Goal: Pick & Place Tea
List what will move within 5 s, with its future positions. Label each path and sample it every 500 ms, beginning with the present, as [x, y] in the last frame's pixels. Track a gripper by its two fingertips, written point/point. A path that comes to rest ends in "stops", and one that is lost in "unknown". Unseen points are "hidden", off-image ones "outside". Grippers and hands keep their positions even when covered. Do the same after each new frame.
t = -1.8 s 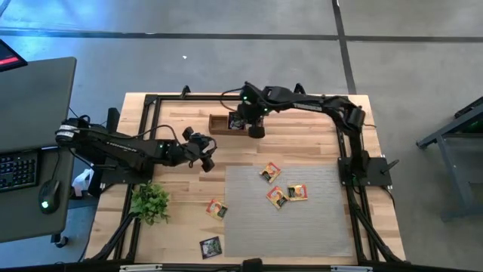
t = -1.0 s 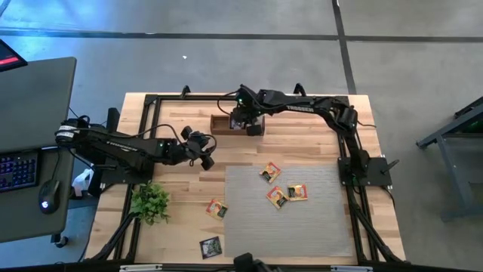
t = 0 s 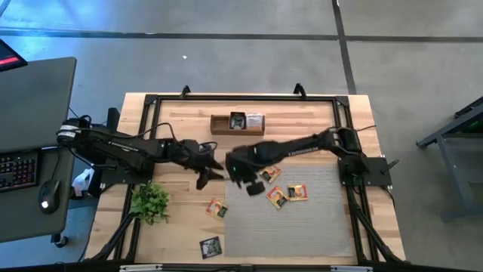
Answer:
dark tea packet: [211, 247] [211, 247] [211, 247] [211, 247] [212, 247] [219, 243] [223, 236] hidden [222, 233] [228, 224] [233, 212]
robot's left gripper: [224, 170]/[223, 178] [219, 215]/[217, 224] [221, 236]/[216, 245] [219, 233]/[215, 242] [220, 231]/[217, 240] [218, 231]/[218, 231] [221, 223]/[221, 223] [220, 214]/[221, 219] [212, 227]/[212, 230] [223, 223]/[223, 223] [231, 208]/[231, 208]
robot's right gripper: [242, 177]/[241, 173] [250, 209]/[249, 205] [233, 224]/[231, 220] [231, 216]/[230, 212] [233, 214]/[232, 209] [233, 213]/[232, 209] [233, 214]/[232, 210] [230, 229]/[229, 225] [230, 221]/[229, 220] [232, 220]/[231, 218] [233, 207]/[233, 202]

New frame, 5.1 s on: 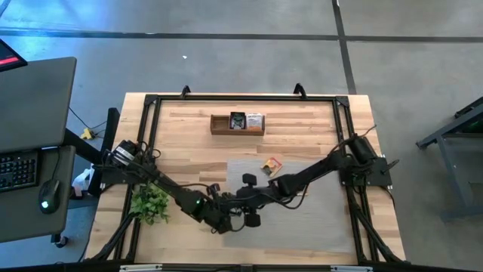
dark tea packet: [233, 209] [232, 210] [230, 210] [229, 209] [230, 203] [234, 165] [237, 135] [236, 127] [236, 123] stops
robot's left gripper: [231, 207]/[231, 207] [227, 205]/[227, 205] [227, 213]/[227, 213] [227, 206]/[227, 206] [228, 205]/[228, 205] [215, 184]/[215, 184] [208, 164]/[208, 164] [207, 159]/[207, 159] [207, 159]/[207, 159] [193, 155]/[193, 155] [182, 154]/[182, 154]
robot's right gripper: [234, 205]/[234, 200] [235, 202]/[236, 194] [234, 200]/[235, 192] [232, 201]/[233, 195] [232, 194]/[232, 194] [235, 167]/[235, 166] [243, 114]/[243, 114] [240, 116]/[240, 116] [235, 121]/[235, 117] [248, 136]/[248, 129] [279, 154]/[279, 147]

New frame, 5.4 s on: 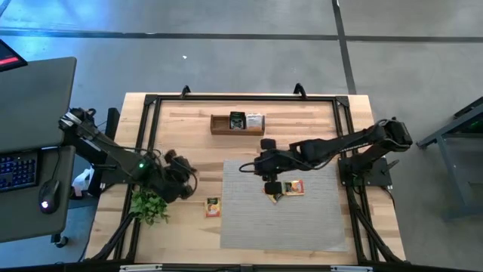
yellow and red tea packet: [213, 207] [213, 207] [213, 206] [213, 204] [217, 193] [226, 168] [222, 148] [222, 150] [222, 154] [222, 160] [222, 167]
robot's left gripper: [196, 170]/[196, 170] [206, 186]/[207, 193] [209, 198]/[210, 207] [207, 197]/[207, 203] [212, 187]/[212, 188] [219, 160]/[219, 161] [215, 122]/[216, 122] [220, 148]/[221, 150] [218, 151]/[220, 158] [218, 171]/[220, 178] [225, 158]/[228, 165]
robot's right gripper: [255, 174]/[255, 166] [257, 185]/[256, 178] [253, 176]/[252, 168] [253, 174]/[252, 167] [252, 172]/[252, 165] [252, 163]/[253, 157] [252, 162]/[253, 156] [249, 164]/[251, 158] [246, 157]/[248, 151] stops

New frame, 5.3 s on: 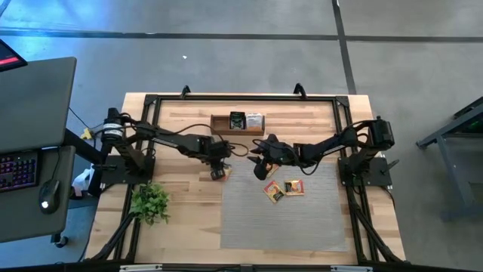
yellow and red tea packet: [223, 171] [222, 153] [221, 134] hidden hidden hidden hidden hidden [219, 121] stops
robot's left gripper: [220, 159]/[222, 166] [221, 162]/[222, 164] [220, 150]/[220, 150] [218, 116]/[219, 116] [224, 116]/[224, 116] [221, 117]/[222, 118] [218, 111]/[221, 115] [214, 111]/[219, 116] [204, 131]/[209, 137] [199, 142]/[204, 148] [193, 139]/[198, 145]
robot's right gripper: [247, 158]/[250, 152] [248, 158]/[250, 152] [248, 158]/[250, 153] [248, 158]/[250, 153] [248, 158]/[251, 153] [248, 158]/[251, 153] [248, 158]/[251, 153] [249, 160]/[251, 154] [242, 164]/[244, 155] [256, 174]/[254, 164] [265, 171]/[263, 162]

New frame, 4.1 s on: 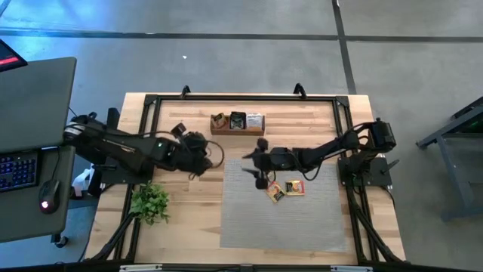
robot's left gripper: [203, 135]/[208, 141] [197, 141]/[202, 147] [193, 139]/[198, 145] [192, 139]/[197, 145] [192, 139]/[197, 145] [193, 140]/[197, 146] [192, 140]/[198, 146] [192, 140]/[197, 146] [192, 140]/[197, 146] [193, 143]/[198, 149] [196, 145]/[201, 150]
robot's right gripper: [241, 169]/[242, 158] [258, 171]/[256, 161] [266, 171]/[263, 162] [267, 170]/[266, 168] [260, 165]/[259, 165] [272, 167]/[269, 160] [270, 170]/[266, 160] [272, 170]/[271, 167] [261, 162]/[261, 162] [263, 168]/[261, 165] [266, 174]/[261, 164]

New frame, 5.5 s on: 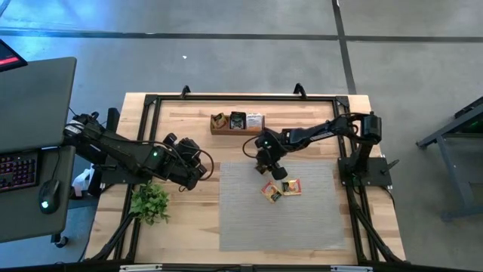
yellow and red tea packet: [264, 165] [257, 153] [226, 120] [217, 120] stops
robot's right gripper: [267, 173]/[263, 167] [247, 155]/[247, 154] [227, 114]/[228, 113] [218, 115]/[218, 115] [218, 113]/[218, 113] [217, 113]/[221, 112] [208, 115]/[211, 113] [223, 154]/[224, 149] [275, 185]/[274, 177] [277, 198]/[275, 190] [283, 198]/[281, 190]

